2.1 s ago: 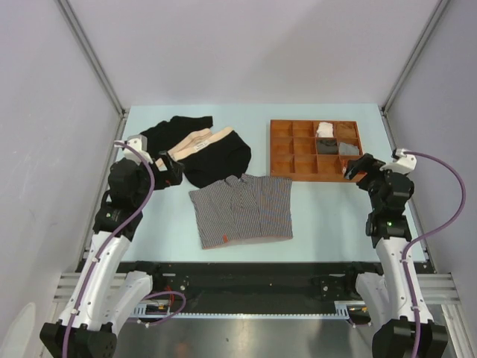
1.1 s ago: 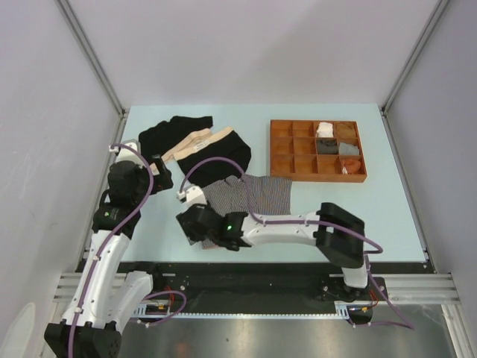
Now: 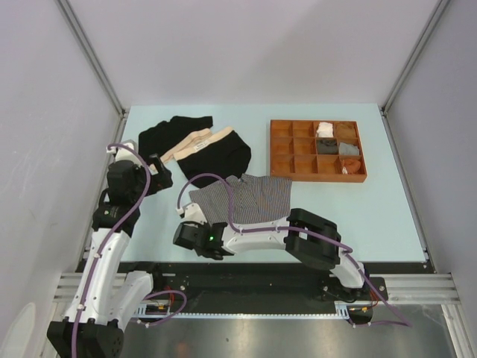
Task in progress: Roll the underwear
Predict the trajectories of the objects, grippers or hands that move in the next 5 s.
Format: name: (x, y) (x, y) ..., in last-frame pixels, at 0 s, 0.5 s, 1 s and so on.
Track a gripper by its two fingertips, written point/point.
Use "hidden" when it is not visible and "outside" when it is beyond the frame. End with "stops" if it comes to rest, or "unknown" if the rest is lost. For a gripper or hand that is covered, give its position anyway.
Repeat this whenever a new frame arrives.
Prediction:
grey striped underwear: (244, 211) (244, 211) (244, 211) (243, 212) (242, 213) (247, 213) (252, 213) (258, 213) stops
robot's left gripper: (144, 180)/(168, 172) (163, 198)/(181, 187) (179, 196)/(191, 188) (190, 192)/(196, 188) (188, 193)/(188, 193) (195, 188)/(195, 188) (243, 177)/(243, 177) (264, 177)/(264, 177) (271, 178)/(271, 178) (270, 178)/(287, 179) (251, 180)/(270, 181)
robot's right gripper: (201, 244)/(205, 242) (206, 242)/(206, 242) (203, 243)/(203, 243) (203, 243)/(203, 243) (200, 247)/(200, 247) (206, 240)/(206, 240) (251, 228)/(251, 228) (277, 231)/(277, 231) (283, 233)/(283, 233) (279, 234)/(297, 237) (284, 235)/(295, 238)

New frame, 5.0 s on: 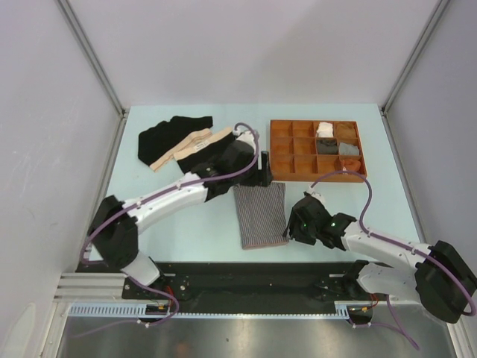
robot's left gripper: (254, 176)/(272, 178) (228, 225)/(246, 224) (233, 236)/(248, 232) (239, 240)/(249, 237) (242, 242)/(246, 240) (243, 242)/(245, 241) (243, 242)/(243, 241) (241, 242)/(242, 242) stops
robot's right gripper: (284, 234)/(295, 237) (282, 236)/(289, 239) (278, 237)/(284, 240) (278, 238)/(284, 240) (278, 239)/(284, 241) (278, 240)/(283, 242) (276, 240)/(282, 243) (277, 242)/(280, 244) (281, 244)/(281, 244) (279, 237)/(279, 237) (265, 233)/(265, 233)

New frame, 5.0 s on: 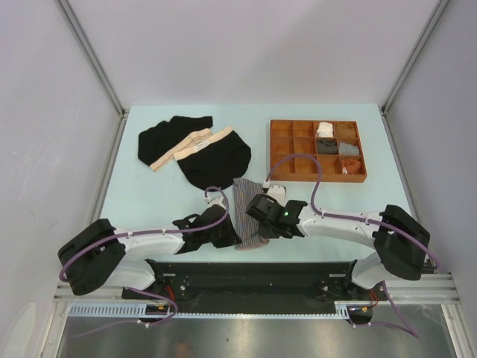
robot's left gripper: (239, 240)/(239, 240) (239, 240)/(239, 240) (239, 240)/(239, 240) (230, 240)/(233, 239) (215, 239)/(222, 237) (214, 233)/(221, 232) (229, 231)/(236, 231) (233, 234)/(240, 234) (240, 236)/(241, 236) stops
robot's right gripper: (264, 233)/(264, 233) (251, 238)/(251, 238) (241, 237)/(241, 237) (238, 240)/(238, 240) (226, 241)/(240, 239) (237, 222)/(255, 221) (257, 211)/(275, 213) (258, 211)/(276, 212) (249, 193)/(267, 195) (248, 192)/(261, 192) (256, 191)/(258, 191)

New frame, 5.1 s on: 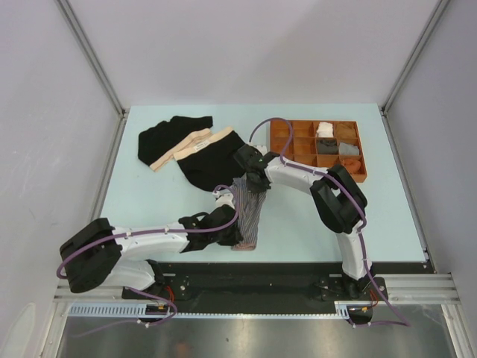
robot's left gripper: (242, 238)/(242, 238) (236, 240)/(236, 240) (232, 241)/(232, 241) (232, 242)/(232, 242) (219, 240)/(233, 239) (217, 242)/(231, 239) (222, 243)/(234, 240) (228, 244)/(236, 241) (233, 242)/(233, 242) stops
robot's right gripper: (257, 191)/(257, 190) (246, 185)/(246, 185) (237, 184)/(237, 184) (228, 186)/(238, 183) (234, 172)/(254, 169) (248, 236)/(262, 236) (241, 240)/(253, 240) (245, 247)/(254, 247) (245, 245)/(259, 243) (238, 247)/(253, 232) (229, 260)/(240, 241)

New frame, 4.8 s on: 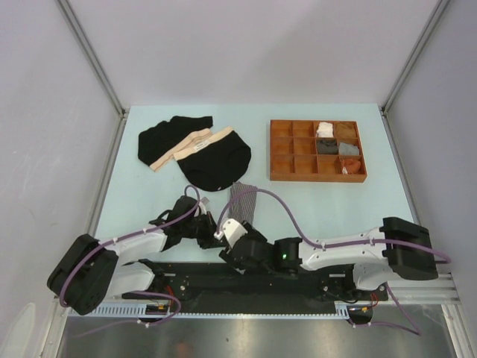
robot's left gripper: (230, 243)/(230, 243) (231, 244)/(231, 244) (230, 247)/(230, 247) (228, 248)/(230, 247) (212, 237)/(225, 227) (204, 233)/(214, 227) (214, 231)/(224, 231) (220, 233)/(229, 236) (223, 235)/(230, 237) (227, 232)/(227, 232) (229, 230)/(229, 230)
robot's right gripper: (232, 256)/(245, 238) (230, 265)/(239, 247) (236, 256)/(240, 247) (236, 253)/(236, 253) (238, 251)/(238, 251) (235, 247)/(235, 247) (235, 243)/(235, 243) (236, 241)/(236, 241) (236, 241)/(236, 240) (241, 222)/(250, 213) (232, 225)/(240, 212)

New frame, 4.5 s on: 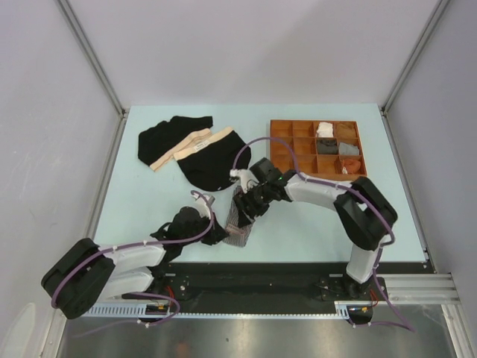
robot's left gripper: (227, 233)/(227, 233) (229, 230)/(229, 230) (227, 230)/(227, 230) (227, 231)/(227, 231) (227, 230)/(227, 230) (209, 222)/(227, 219) (199, 219)/(217, 217) (217, 227)/(231, 231) (225, 229)/(234, 233) (231, 234)/(231, 234) (237, 226)/(237, 226)
robot's right gripper: (239, 226)/(248, 217) (232, 223)/(240, 210) (227, 243)/(233, 230) (230, 244)/(234, 233) (232, 238)/(235, 231) (231, 238)/(231, 238) (234, 244)/(234, 244) (237, 237)/(237, 237) (238, 234)/(238, 234) (238, 231)/(238, 231) (244, 217)/(251, 214)

